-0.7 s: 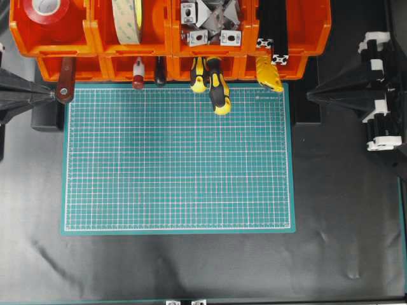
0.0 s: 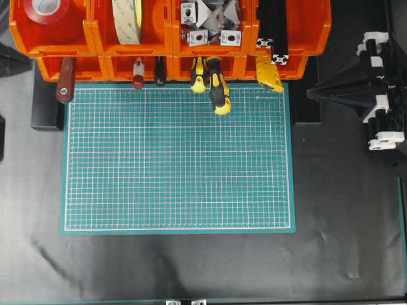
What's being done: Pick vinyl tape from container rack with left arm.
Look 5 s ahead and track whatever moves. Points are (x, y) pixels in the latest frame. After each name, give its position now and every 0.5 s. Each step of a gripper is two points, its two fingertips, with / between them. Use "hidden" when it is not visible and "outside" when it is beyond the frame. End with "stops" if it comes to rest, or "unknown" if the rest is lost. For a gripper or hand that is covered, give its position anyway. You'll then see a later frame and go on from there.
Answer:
red vinyl tape roll: (46, 6) (46, 6) (46, 6) (46, 6) hidden hidden hidden hidden hidden (69, 100) (155, 176)
robot's left gripper: (37, 62)/(37, 68) (46, 36)/(46, 42) outside/(44, 50) (51, 4)/(50, 58) (60, 8)/(61, 58) (59, 16)/(59, 42) (56, 21)/(56, 37) (42, 4)/(42, 20) outside/(17, 17) (81, 130)/(76, 149) (152, 189)/(147, 203)

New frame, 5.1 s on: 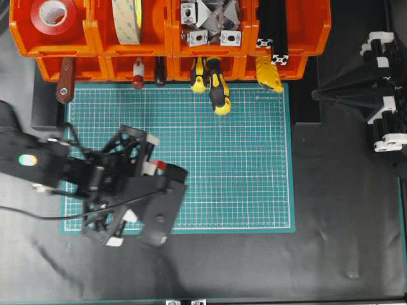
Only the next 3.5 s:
red vinyl tape roll: (156, 175) (163, 175) stops
robot's left gripper: (157, 189)/(152, 202) (161, 186)/(157, 198) (166, 180)/(158, 202) (170, 167)/(152, 212) (150, 155)/(132, 204) (80, 133)/(61, 187) (13, 109)/outside (7, 98)/outside
robot's right gripper: (322, 95)/(321, 86) (323, 99)/(322, 91) (323, 99)/(322, 91) (323, 99)/(322, 91) (323, 100)/(322, 91) (329, 98)/(327, 89) stops

